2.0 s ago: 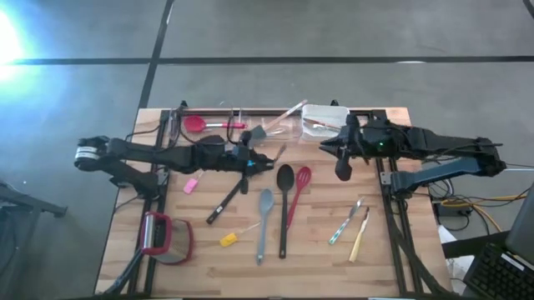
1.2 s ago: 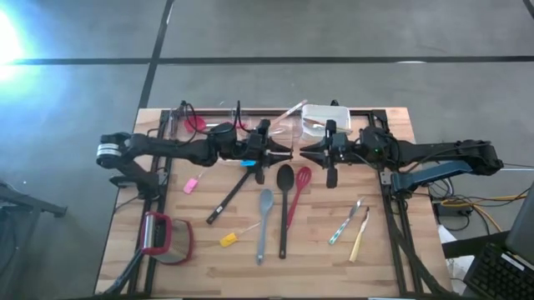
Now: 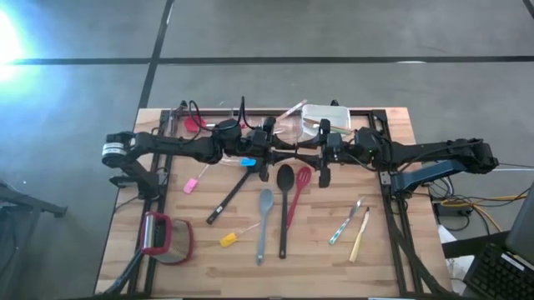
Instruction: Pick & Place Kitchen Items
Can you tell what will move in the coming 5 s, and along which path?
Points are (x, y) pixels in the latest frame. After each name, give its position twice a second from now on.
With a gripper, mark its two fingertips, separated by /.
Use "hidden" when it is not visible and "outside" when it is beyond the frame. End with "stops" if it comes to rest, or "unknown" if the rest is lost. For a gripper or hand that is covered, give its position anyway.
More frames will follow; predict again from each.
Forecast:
metal table knife: (296, 150) (298, 151) (299, 148) (298, 146) (299, 131) (313, 108) (324, 107) (328, 119) (329, 125) stops
robot's left gripper: (298, 150)/(298, 153) (298, 153)/(297, 156) (299, 150)/(298, 153) (300, 149)/(300, 152) (299, 148)/(298, 157) (265, 123)/(268, 134) (243, 115)/(246, 127) (237, 115)/(241, 127) (237, 115)/(241, 127) (236, 119)/(240, 130) (233, 150)/(235, 160)
robot's right gripper: (293, 154)/(294, 146) (294, 152)/(295, 143) (294, 152)/(294, 145) (294, 149)/(294, 146) (295, 144)/(295, 142) (325, 112)/(325, 110) (338, 115)/(339, 114) (343, 127)/(343, 126) (336, 130)/(336, 129) (335, 130)/(338, 124) (334, 126)/(339, 121)

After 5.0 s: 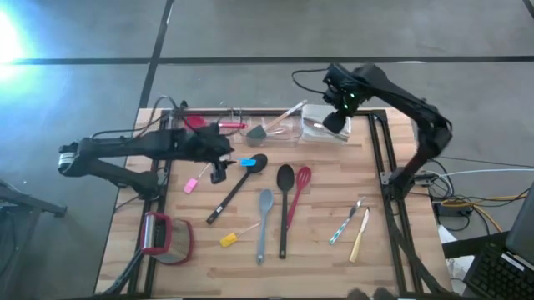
gray-blue serving spoon: (264, 223) (264, 223) (264, 223) (264, 223) (264, 223) (264, 221) (266, 211) (268, 201) (252, 156) (221, 126) (221, 121)
robot's left gripper: (233, 150)/(235, 160) (245, 187)/(240, 196) (265, 216)/(257, 222) (265, 218)/(257, 221) (267, 215)/(260, 217) (266, 216)/(262, 216) (264, 214)/(262, 215) (268, 203)/(266, 204) (250, 149)/(249, 151) (225, 124)/(224, 126) (221, 120)/(221, 122)
robot's right gripper: (334, 126)/(339, 121) (331, 142)/(334, 136) (330, 145)/(333, 139) (330, 146)/(332, 140) (329, 148)/(332, 141) (328, 146)/(330, 141) (328, 146)/(330, 141) (328, 146)/(330, 140) (326, 145)/(328, 139) stops

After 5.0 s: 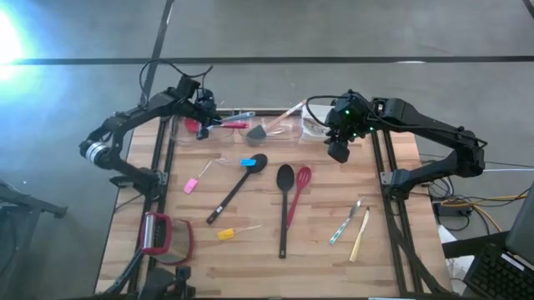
blue spatula with clear handle: (238, 162) (238, 162) (238, 162) (238, 162) (238, 162) (238, 162) (238, 162) (238, 162) (237, 162) (244, 154) (258, 145)
robot's left gripper: (221, 120)/(221, 122) (218, 122)/(218, 123) (216, 116)/(217, 124) (213, 99)/(216, 108) (234, 115)/(234, 125) (246, 150)/(245, 162) (231, 150)/(233, 161) (235, 154)/(236, 163) (236, 157)/(236, 160) (244, 149)/(244, 149) (266, 146)/(266, 146)
robot's right gripper: (324, 143)/(326, 137) (324, 143)/(326, 138) (324, 143)/(326, 137) (324, 143)/(326, 138) (323, 142)/(325, 136) (323, 142)/(325, 137) (323, 142)/(324, 136) (322, 141)/(324, 136) (322, 141)/(324, 136) (323, 141)/(324, 137) (299, 143)/(300, 140)

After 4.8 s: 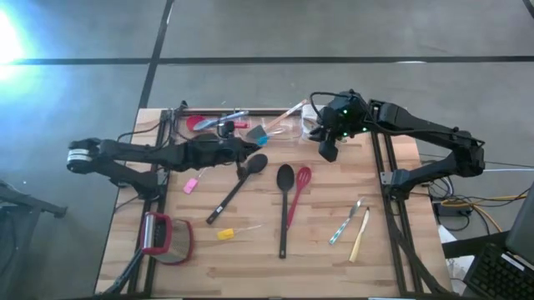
blue spatula with clear handle: (255, 145) (261, 144) (271, 145) (282, 145) (286, 145) (286, 143) (288, 136) (291, 126) (294, 116) (283, 119) (276, 124)
robot's left gripper: (261, 145)/(261, 145) (269, 145)/(269, 145) (278, 148)/(278, 148) (290, 147)/(290, 147) (293, 147)/(293, 147) (294, 149)/(294, 151) (278, 146)/(279, 154) (255, 143)/(257, 153) (246, 136)/(248, 147) stops
robot's right gripper: (309, 139)/(310, 136) (288, 150)/(289, 146) (284, 155)/(284, 149) (283, 157)/(283, 148) (283, 154)/(283, 153) (283, 154)/(283, 154) (284, 154)/(284, 153) (294, 138)/(294, 138) (297, 126)/(297, 126) (293, 126)/(293, 125) (289, 124)/(289, 123)

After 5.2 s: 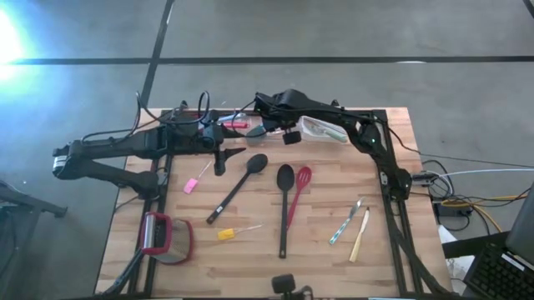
robot's left gripper: (243, 136)/(245, 147) (239, 129)/(242, 140) (236, 126)/(240, 137) (236, 126)/(239, 137) (236, 126)/(239, 137) (235, 126)/(239, 138) (235, 126)/(239, 138) (235, 127)/(238, 138) (233, 134)/(235, 146) (233, 152)/(236, 161) (236, 168)/(238, 177)
robot's right gripper: (287, 122)/(287, 122) (285, 123)/(285, 123) (281, 124)/(281, 124) (281, 124)/(281, 123) (281, 124)/(281, 123) (288, 118)/(287, 111) (296, 112)/(297, 105) (302, 121)/(304, 116) (314, 143)/(315, 139) (317, 160)/(317, 156) (307, 167)/(307, 164)

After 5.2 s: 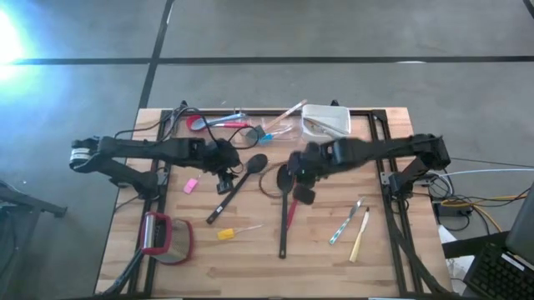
black serving spoon: (285, 208) (285, 208) (284, 208) (284, 207) (286, 205) (288, 204) (289, 199) (301, 187) (315, 175) (324, 171) (330, 167)
robot's left gripper: (236, 166)/(237, 175) (233, 152)/(234, 162) (233, 150)/(235, 160) (233, 150)/(235, 160) (233, 150)/(235, 160) (233, 150)/(235, 160) (233, 150)/(234, 160) (233, 150)/(235, 160) (248, 148)/(250, 158) (264, 150)/(266, 161) (266, 149)/(267, 160)
robot's right gripper: (297, 178)/(298, 176) (286, 198)/(288, 196) (280, 204)/(286, 200) (275, 209)/(283, 204) (278, 202)/(286, 195) (283, 204)/(291, 199) (284, 198)/(287, 197) (299, 187)/(301, 185) (307, 175)/(309, 172) (315, 163)/(316, 160) (328, 174)/(329, 172)

